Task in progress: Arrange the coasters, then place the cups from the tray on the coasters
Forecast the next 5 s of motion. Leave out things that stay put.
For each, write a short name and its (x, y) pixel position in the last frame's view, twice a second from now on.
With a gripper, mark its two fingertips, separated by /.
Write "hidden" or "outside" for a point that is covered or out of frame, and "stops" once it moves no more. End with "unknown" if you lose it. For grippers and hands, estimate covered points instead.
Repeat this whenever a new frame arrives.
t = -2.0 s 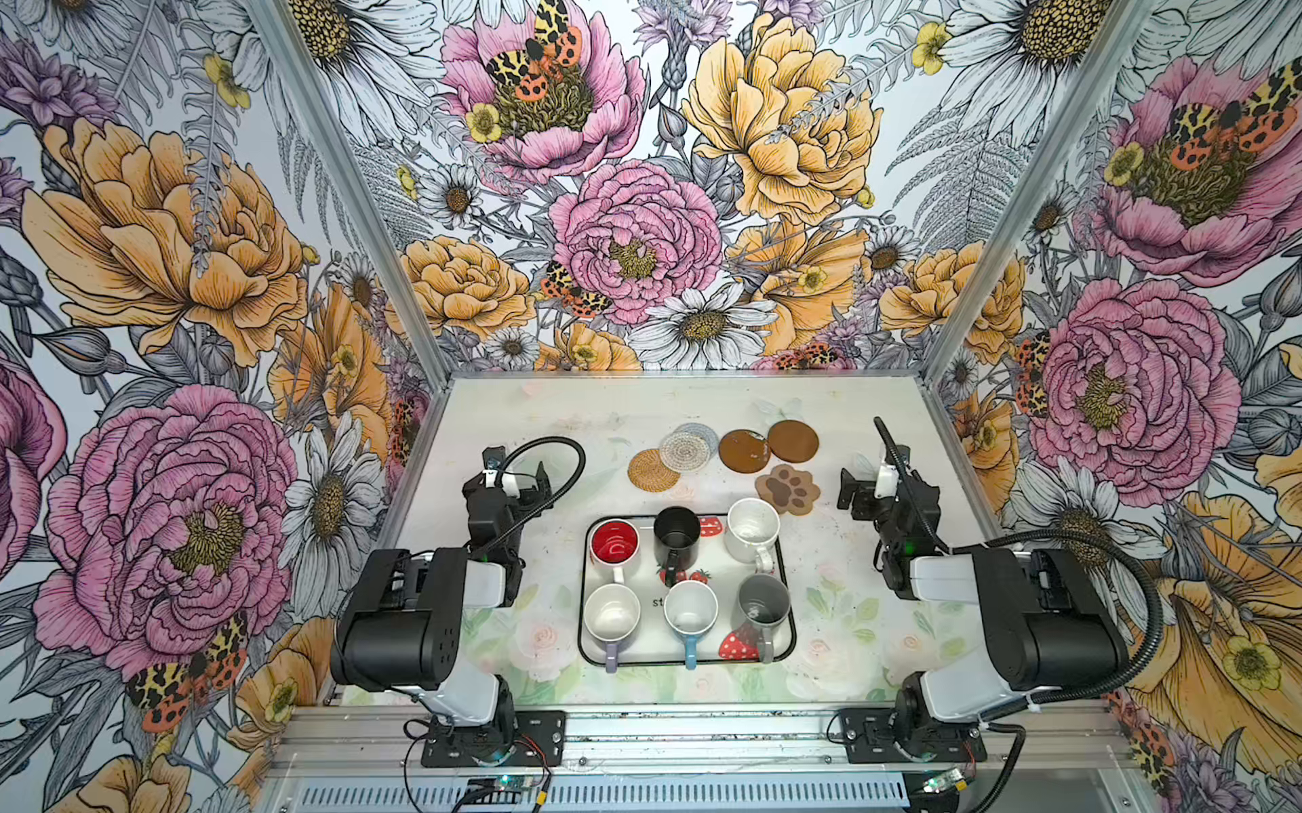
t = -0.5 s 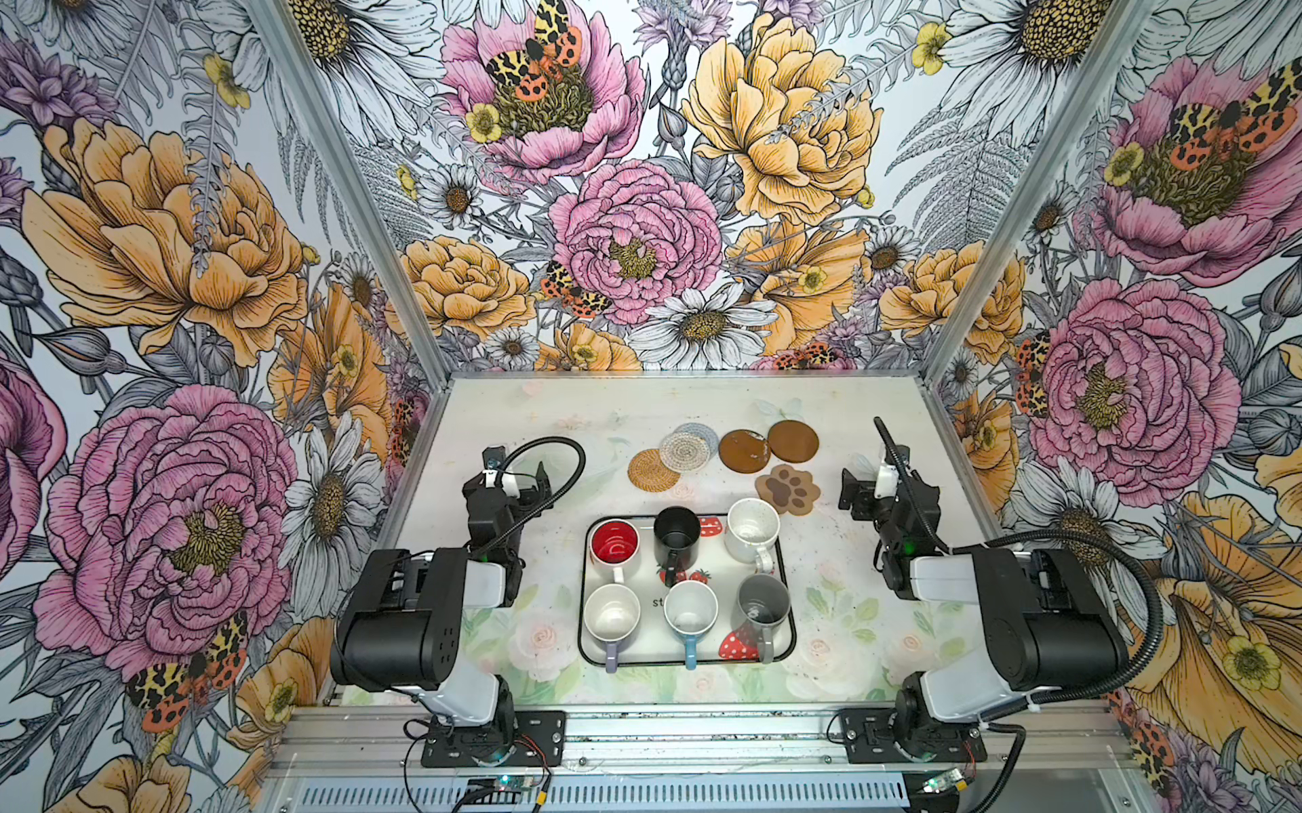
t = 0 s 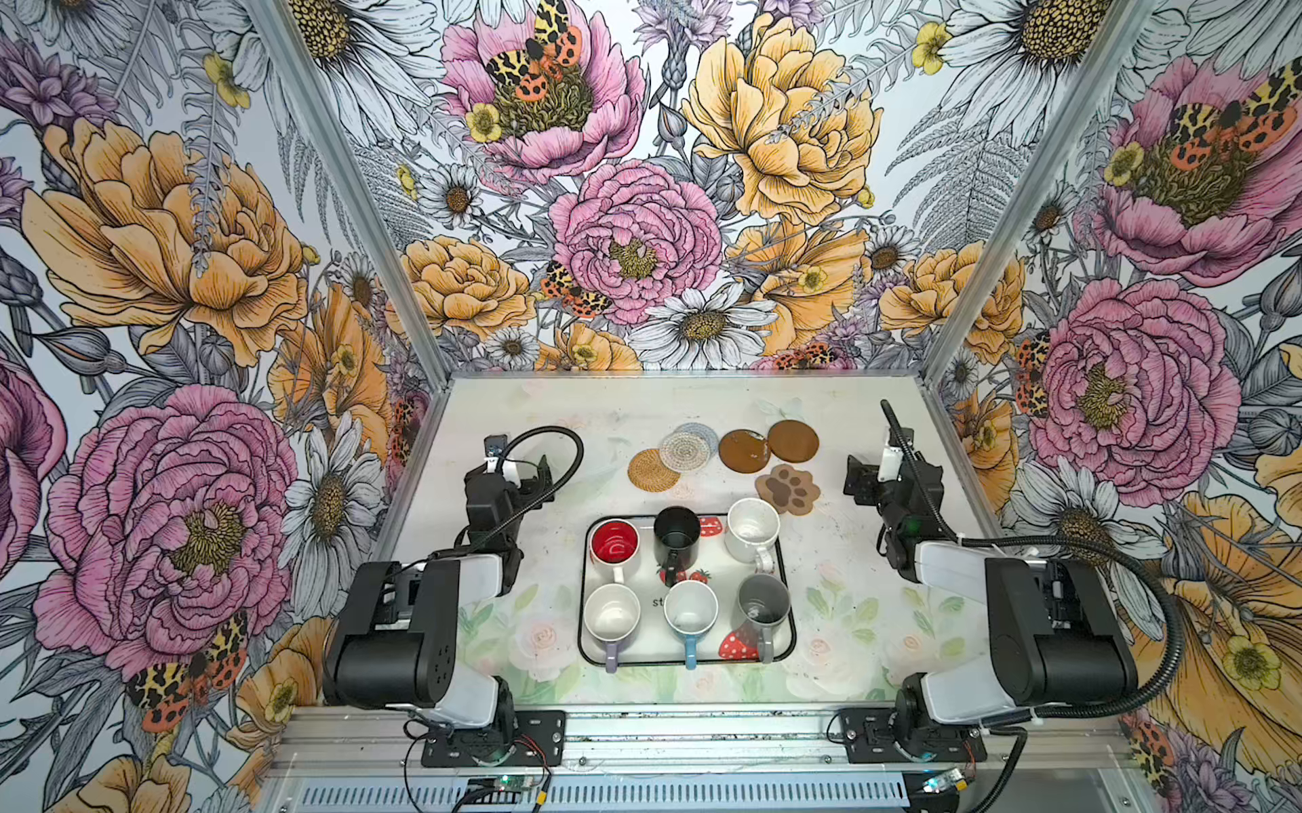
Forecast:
white woven coaster: (684, 451) (684, 451) (684, 451) (684, 451) (684, 451) (681, 451) (678, 451) (670, 447) (660, 441) (618, 427) (595, 439)
robot's left gripper: (494, 463)/(544, 459) (513, 414)/(557, 414) (618, 403)/(645, 405) (654, 424)/(675, 424) (655, 437)/(673, 437) (657, 439)/(672, 440) (661, 440)/(672, 441) (659, 441)/(670, 441) (646, 400)/(657, 399) (619, 410)/(631, 409) (592, 418)/(605, 416)
robot's right gripper: (850, 458)/(894, 461) (845, 419)/(886, 422) (765, 426)/(788, 429) (712, 433)/(727, 437) (703, 444)/(714, 449) (700, 455)/(710, 459) (699, 456)/(702, 458) (698, 455)/(699, 456) (686, 451)/(687, 451) (641, 422)/(642, 422) (598, 454)/(600, 454)

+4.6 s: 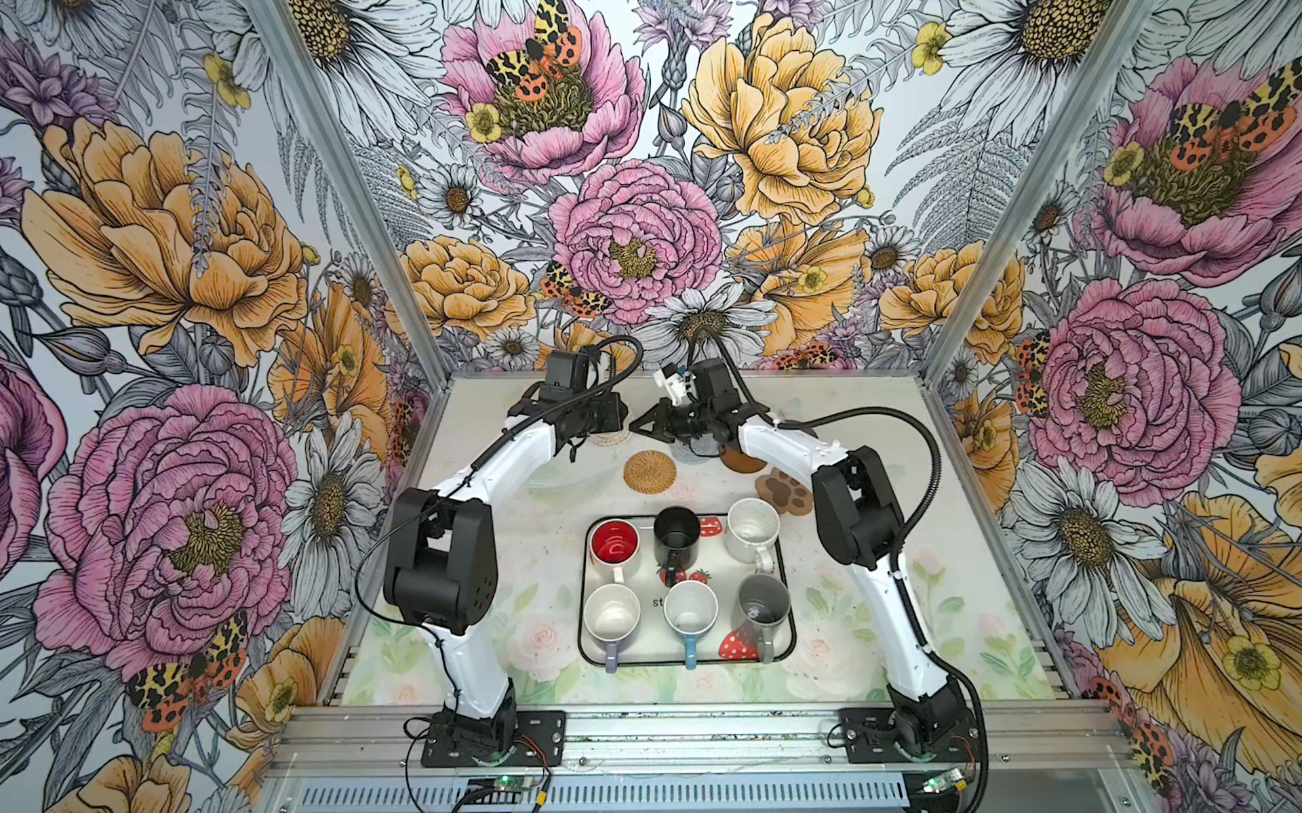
white woven coaster: (606, 423) (592, 443) (577, 463) (572, 474) (572, 473) (572, 469) stops
tan rattan coaster: (649, 472) (649, 472) (649, 472) (649, 472) (649, 472) (648, 471) (637, 466) (627, 462) stops
robot's left gripper: (614, 412)/(626, 411) (590, 421)/(603, 419) (586, 426)/(598, 424) (578, 435)/(588, 433) (576, 473)/(582, 471) (579, 466)/(585, 465) (579, 461)/(585, 459) (575, 458)/(581, 456) (573, 450)/(579, 448) (571, 438)/(578, 436) (579, 422)/(586, 421)
robot's right gripper: (630, 427)/(631, 428) (594, 453)/(595, 454) (588, 449)/(594, 454) (626, 433)/(627, 434) (656, 451)/(657, 451) (655, 475)/(656, 475) (638, 470)/(639, 470) (625, 465)/(626, 466) (622, 465)/(622, 466) (622, 465)/(622, 465) (630, 439)/(631, 439)

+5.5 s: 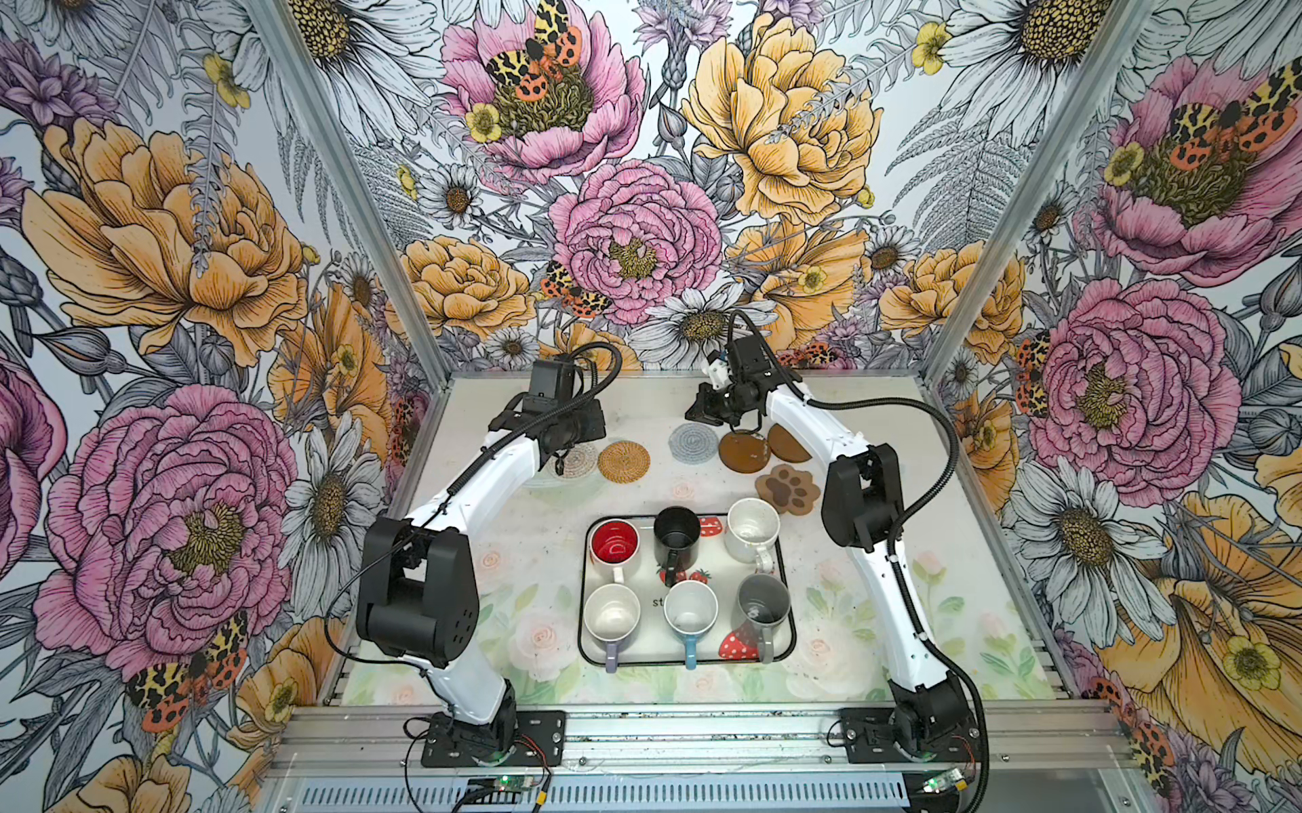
grey woven coaster: (694, 441) (694, 441) (692, 443) (680, 453) (675, 462) (671, 464) (659, 465) stops
robot's left gripper: (591, 420)/(599, 419) (598, 422)/(606, 421) (598, 422)/(605, 421) (600, 422)/(607, 421) (600, 424)/(607, 423) (599, 425)/(607, 424) (599, 426)/(606, 425) (599, 426)/(606, 425) (571, 431)/(574, 430) (563, 459)/(564, 458) (554, 459)/(554, 459)
robot's right gripper: (686, 416)/(686, 416) (695, 432)/(696, 432) (695, 442)/(695, 442) (683, 451)/(683, 452) (680, 464)/(681, 464) (674, 465)/(675, 465) (663, 465)/(663, 465) (658, 463)/(658, 464) (656, 461)/(660, 462) (651, 452)/(660, 453) (651, 444)/(661, 446)

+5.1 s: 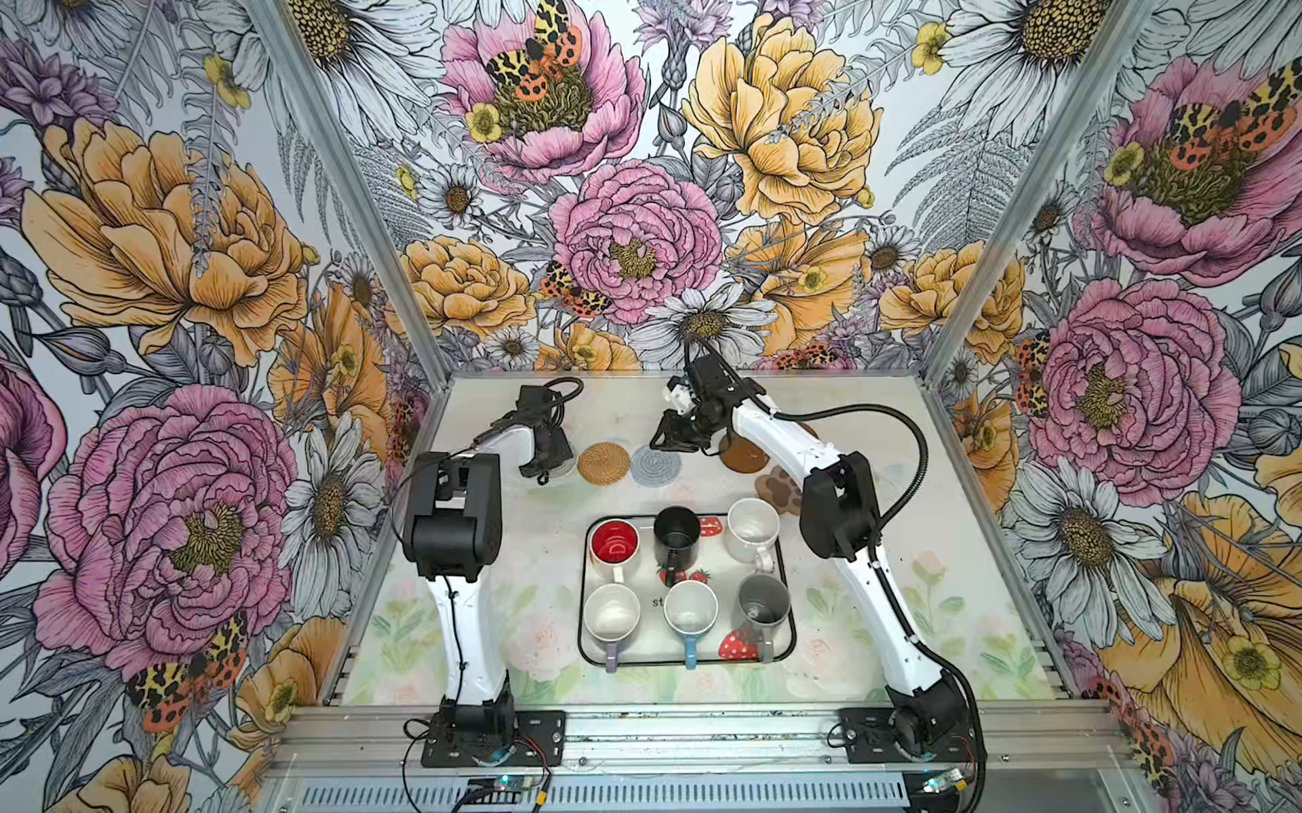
robot's left gripper: (552, 459)/(553, 459) (551, 460)/(552, 460) (552, 465)/(553, 464) (554, 455)/(555, 454) (599, 408)/(601, 408) (679, 403)/(695, 402) (705, 418)/(722, 417) (707, 429)/(724, 428) stops
robot's right gripper: (651, 445)/(661, 447) (651, 444)/(661, 446) (653, 443)/(663, 445) (681, 412)/(692, 414) (748, 428)/(762, 432) (760, 454)/(778, 460) (761, 449)/(777, 455) (756, 449)/(771, 456) stops

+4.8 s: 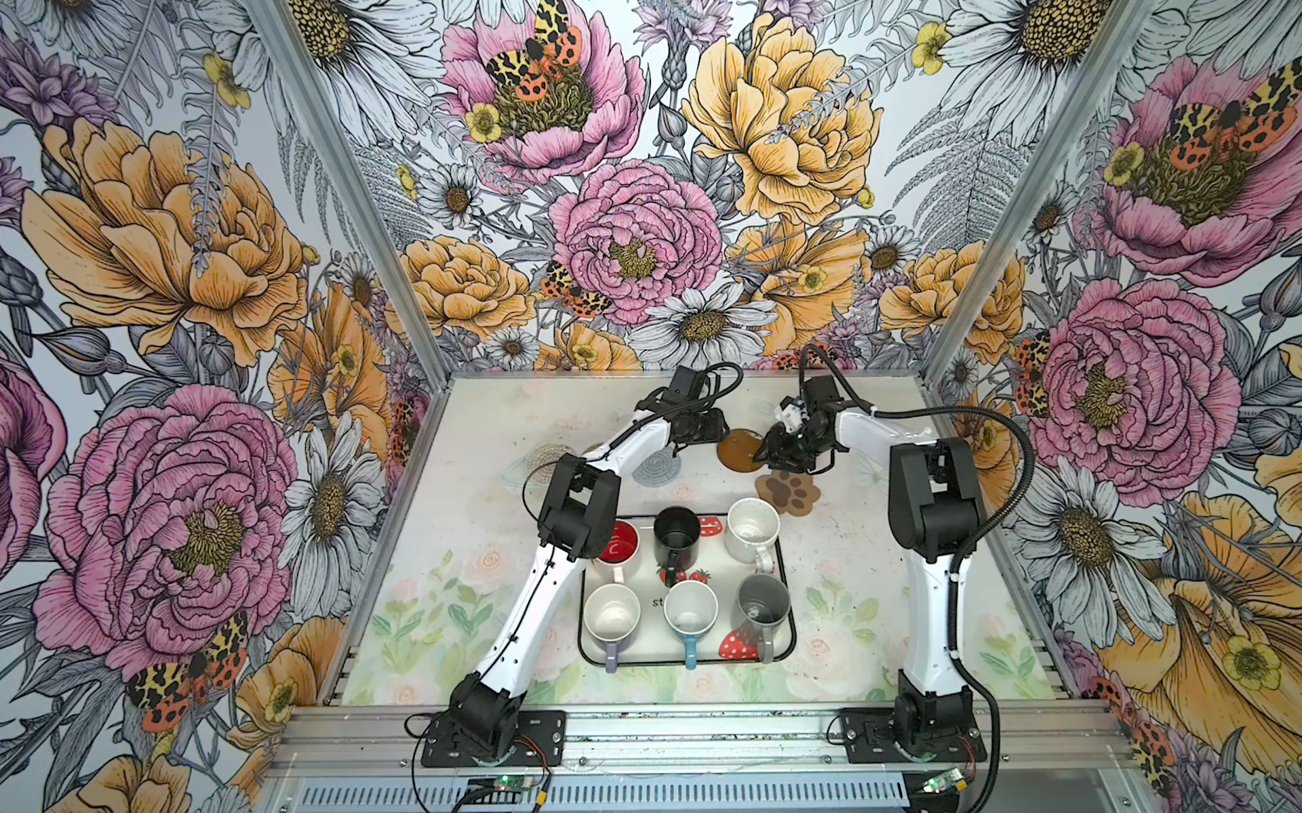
round brown wooden coaster: (740, 449) (738, 449) (736, 449) (718, 451) (711, 454) (708, 456) stops
robot's left gripper: (714, 433)/(730, 431) (718, 433)/(734, 432) (717, 435)/(731, 434) (700, 437)/(712, 436) (692, 440)/(704, 440) (689, 443)/(699, 443) (684, 445)/(698, 445) (678, 433)/(693, 433) (668, 381)/(686, 382) (659, 393)/(678, 394) (657, 396)/(676, 397)
robot's right gripper: (755, 460)/(770, 465) (752, 451)/(767, 457) (748, 446)/(762, 452) (731, 450)/(744, 455) (723, 453)/(737, 457) (722, 457)/(735, 461) (720, 459)/(734, 463) (727, 450)/(742, 455) stops

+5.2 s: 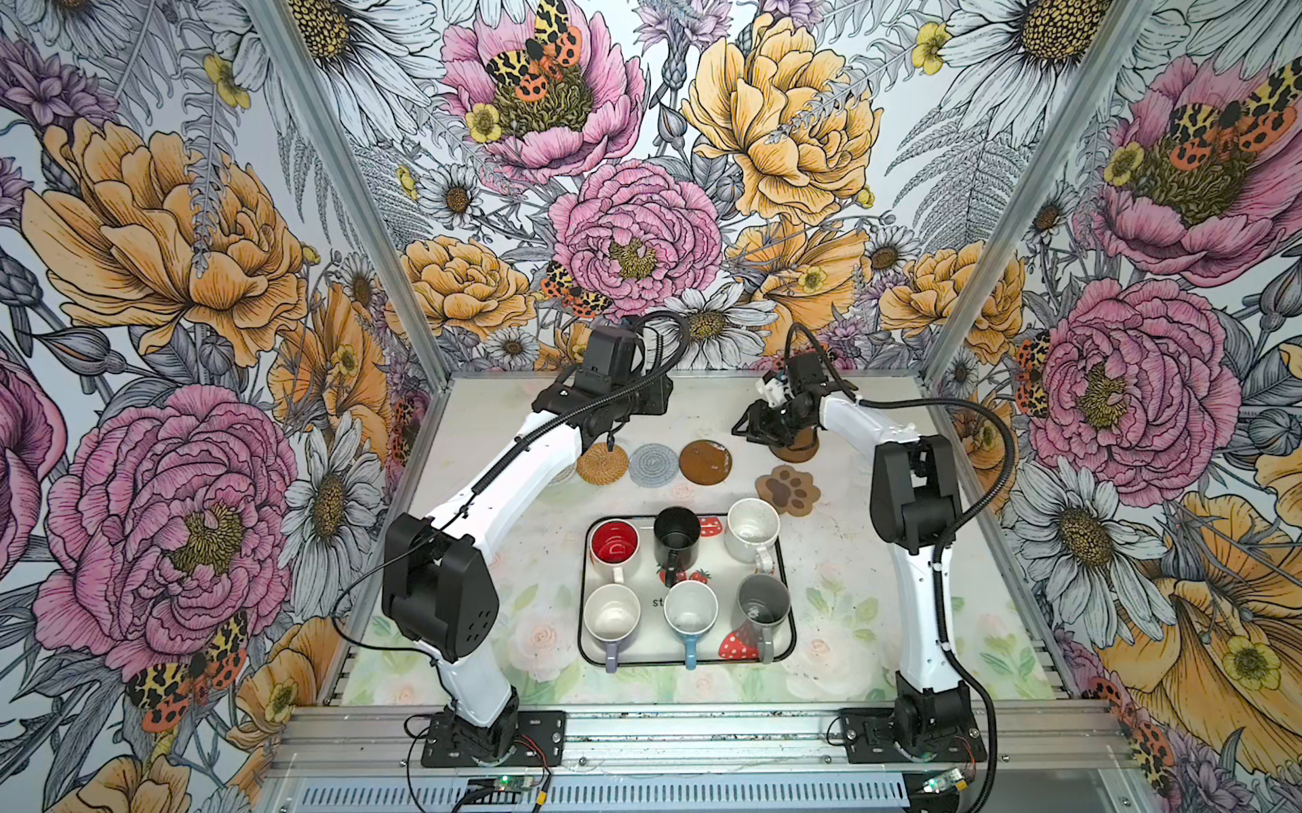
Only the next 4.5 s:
paw-shaped cork coaster: (787, 490) (787, 490) (787, 490) (783, 487) (773, 480) (766, 475) (764, 473) (763, 471) (760, 465) (755, 458)
robot's right gripper: (735, 431)/(749, 437) (793, 450)/(809, 457) (804, 491)/(821, 499) (797, 500)/(811, 508) (787, 490)/(798, 497) (782, 473)/(792, 479) (789, 468)/(800, 475) (777, 493)/(784, 497) (773, 486)/(777, 488) (775, 475)/(779, 477)

